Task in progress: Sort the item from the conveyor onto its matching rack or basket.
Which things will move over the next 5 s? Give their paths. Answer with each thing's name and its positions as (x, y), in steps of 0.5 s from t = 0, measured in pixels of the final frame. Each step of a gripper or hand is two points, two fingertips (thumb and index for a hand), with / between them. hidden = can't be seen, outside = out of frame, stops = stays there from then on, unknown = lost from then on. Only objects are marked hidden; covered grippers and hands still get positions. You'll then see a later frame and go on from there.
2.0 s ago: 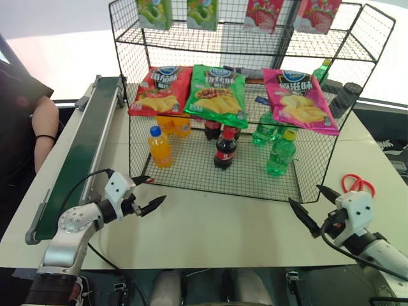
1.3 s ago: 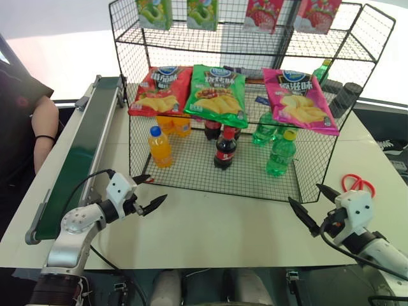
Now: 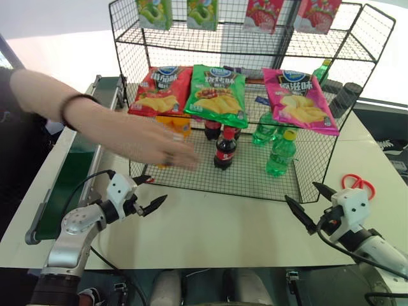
green soda bottle with yellow cap: (281, 154) (281, 154) (279, 154) (212, 147) (92, 77) (87, 65) (93, 70) (90, 79) (85, 90) (80, 101) (73, 114)
left gripper: (152, 176)/(168, 195) (152, 177)/(168, 195) (152, 177)/(169, 195) (150, 174)/(167, 192) (143, 170)/(162, 187) (91, 155)/(116, 159) (59, 165)/(88, 161) (52, 170)/(82, 164) stops
right gripper: (284, 195)/(312, 182) (284, 195)/(312, 182) (284, 195)/(312, 182) (283, 194)/(310, 181) (280, 192)/(307, 178) (248, 186)/(271, 169) (213, 192)/(233, 170) (205, 195)/(224, 172) (204, 195)/(223, 172) (203, 195)/(222, 171) (200, 195)/(219, 169)
human hand: (182, 145)/(200, 157) (286, 136)/(305, 140) (284, 134)/(296, 131) (207, 122)/(219, 117) (73, 51)/(83, 46) (71, 46)/(81, 43) outside outside outside outside outside

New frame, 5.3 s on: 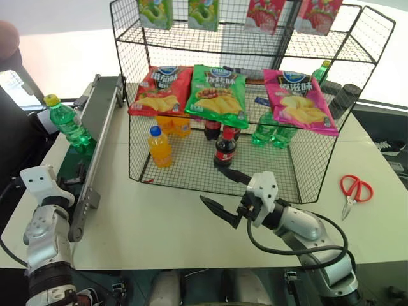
green soda bottle with yellow cap: (68, 122) (59, 140) (49, 157) (62, 143) (153, 159) (201, 170) (210, 174) (233, 168) (262, 163) (277, 162) (283, 157)
left gripper: (51, 168)/(82, 162) (52, 166)/(81, 161) (51, 166)/(79, 160) (63, 153)/(92, 149) (151, 161)/(175, 174) (201, 167)/(216, 190) (211, 171)/(223, 196) (203, 172)/(215, 197) (195, 170)/(206, 195) stops
right gripper: (199, 196)/(217, 168) (198, 193)/(215, 164) (196, 191)/(213, 159) (199, 191)/(214, 159) (199, 193)/(213, 160) (198, 191)/(212, 162) (199, 189)/(213, 167) (219, 179)/(237, 164) (248, 169)/(270, 161) (264, 164)/(288, 163) (270, 158)/(294, 161)

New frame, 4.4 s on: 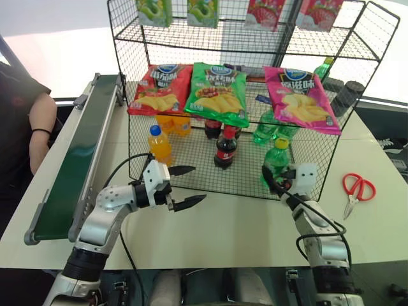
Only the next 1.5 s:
green soda bottle with yellow cap: (275, 163) (282, 158) (286, 159) (285, 161)
right gripper: (263, 165)/(286, 163) (269, 159)/(293, 161) (272, 161)/(299, 163) (272, 175)/(301, 169)

